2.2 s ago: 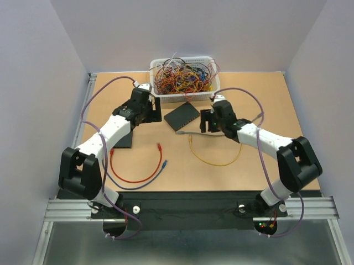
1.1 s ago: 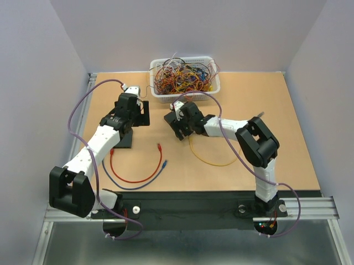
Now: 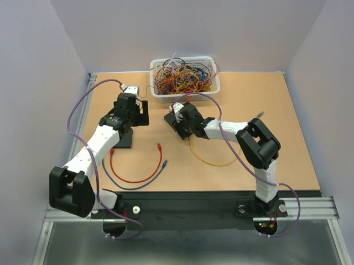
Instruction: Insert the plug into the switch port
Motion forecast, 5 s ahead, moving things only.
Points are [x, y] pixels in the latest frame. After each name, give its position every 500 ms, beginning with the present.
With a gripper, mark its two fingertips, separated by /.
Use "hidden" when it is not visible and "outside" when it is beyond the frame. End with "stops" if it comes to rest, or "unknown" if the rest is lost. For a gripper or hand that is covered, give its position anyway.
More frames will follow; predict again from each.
black network switch: [182, 116] [182, 116] [182, 116] [182, 116] [182, 116] [182, 116] [181, 122] [179, 145] [179, 146] [179, 146] [182, 149]
grey ethernet cable: [222, 132] [226, 146] [235, 155] [242, 156] [237, 152] [234, 150] [233, 153] [233, 167] [239, 171] [234, 182] [233, 183]
yellow ethernet cable: [217, 160] [217, 165] [227, 171] [233, 174] [233, 174] [232, 174] [232, 174] [235, 181] [235, 183] [239, 184] [239, 184]
robot's left gripper: [128, 119]/[145, 119] [128, 119]/[145, 119] [130, 121]/[147, 121] [138, 122]/[154, 121] [146, 119]/[161, 117] [148, 114]/[162, 111] [155, 120]/[170, 117] [157, 132]/[172, 129] [162, 129]/[177, 129] [177, 131]/[192, 133] [185, 132]/[198, 135]
robot's right gripper: [180, 133]/[185, 129] [183, 132]/[183, 132] [198, 133]/[199, 132] [209, 120]/[210, 120] [203, 117]/[204, 117] [200, 116]/[201, 116] [198, 120]/[199, 120] [197, 140]/[198, 139] [205, 135]/[206, 134] [200, 157]/[201, 157] [199, 160]/[199, 160]

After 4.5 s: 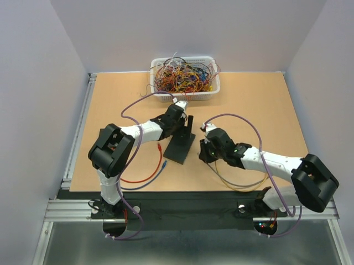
robot's left gripper: [177, 130]/[191, 133] [185, 132]/[199, 135] [172, 126]/[186, 128] [173, 140]/[185, 142] [176, 141]/[187, 143] stops
robot's right gripper: [200, 156]/[201, 156] [199, 160]/[200, 160] [198, 163]/[199, 162] [194, 162]/[195, 162] [192, 162]/[193, 162] [192, 161]/[193, 161] [191, 162]/[191, 161] [191, 160]/[192, 160] [192, 159]/[193, 159] [189, 163]/[190, 162] [188, 160]/[189, 160]

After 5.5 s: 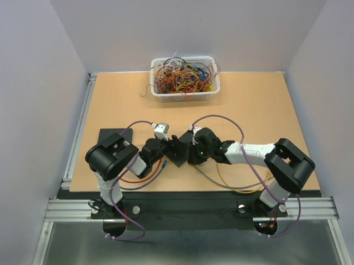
black network switch: [183, 149] [182, 147] [190, 153] [191, 155] [191, 155] [191, 155] [191, 155] [191, 155] [191, 155] [192, 152] [191, 151]
grey ethernet cable: [227, 183] [226, 181] [236, 185] [238, 185] [238, 185] [238, 185] [238, 185] [238, 186] [237, 187] [233, 193] [231, 192]
robot's left gripper: [176, 142]/[187, 145] [174, 141]/[186, 143] [180, 146]/[191, 148] [183, 148]/[192, 150] [182, 146]/[192, 148] stops
robot's right gripper: [188, 160]/[188, 160] [186, 156]/[189, 155] [185, 146]/[193, 142] [197, 154]/[202, 152] [200, 165]/[205, 163] [199, 173]/[204, 171] [200, 169]/[205, 167] [201, 169]/[208, 167] [203, 170]/[205, 169] [202, 168]/[202, 167] [201, 167]/[201, 167]

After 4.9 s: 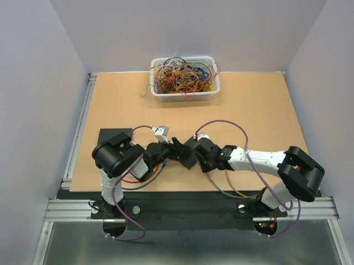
black network switch: [191, 151] [190, 148] [188, 145] [184, 143] stops
grey ethernet cable: [231, 193] [231, 191] [228, 187] [228, 185] [227, 184] stops
yellow ethernet cable: [242, 192] [242, 192] [242, 193] [242, 193] [242, 193] [242, 193] [242, 193] [241, 187] [231, 182] [227, 179] [226, 179]
robot's left gripper: [181, 147]/[191, 148] [181, 144]/[191, 145] [180, 140]/[191, 141] [174, 139]/[186, 139] [170, 138]/[183, 137] [160, 141]/[174, 140] [156, 136]/[171, 135] [155, 138]/[171, 137] [155, 134]/[169, 133] [168, 133]/[180, 132] [180, 136]/[187, 136]
robot's right gripper: [201, 167]/[201, 167] [200, 163]/[200, 163] [196, 161]/[196, 161] [190, 160]/[193, 158] [187, 146]/[197, 142] [230, 138]/[241, 141] [230, 148]/[238, 150] [227, 145]/[227, 145] [197, 137]/[197, 137] [190, 149]/[190, 149] [187, 152]/[187, 152]

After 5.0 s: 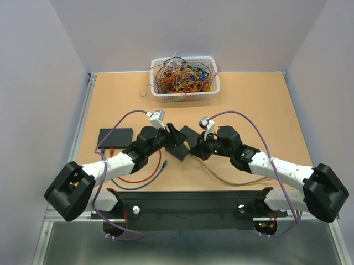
yellow ethernet cable: [226, 179] [225, 179] [223, 179] [222, 179] [222, 179] [224, 178] [232, 177] [237, 178] [234, 177] stops
robot's left gripper: [180, 136]/[187, 136] [185, 135]/[185, 135] [184, 137]/[184, 137] [183, 137]/[183, 137] [182, 137]/[182, 137] [182, 137]/[182, 137] [172, 139]/[181, 138] [164, 137]/[174, 136] [174, 135]/[181, 135] [176, 136]/[183, 137] [177, 135]/[183, 136]
robot's right gripper: [187, 152]/[187, 152] [186, 153]/[187, 152] [184, 154]/[188, 149] [182, 152]/[185, 148] [182, 151]/[183, 149] [183, 149]/[183, 149] [199, 144]/[200, 144] [206, 151]/[207, 151] [199, 150]/[200, 150] stops

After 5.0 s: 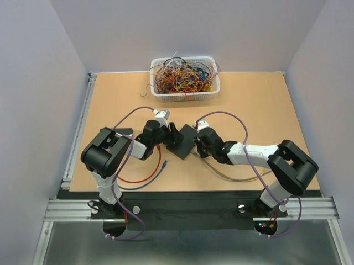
robot's right gripper: [198, 149]/[198, 149] [196, 151]/[196, 151] [195, 150]/[196, 150] [195, 151]/[195, 151] [193, 156]/[193, 156] [194, 153]/[195, 153] [196, 153]/[196, 153] [195, 152]/[195, 152] stops

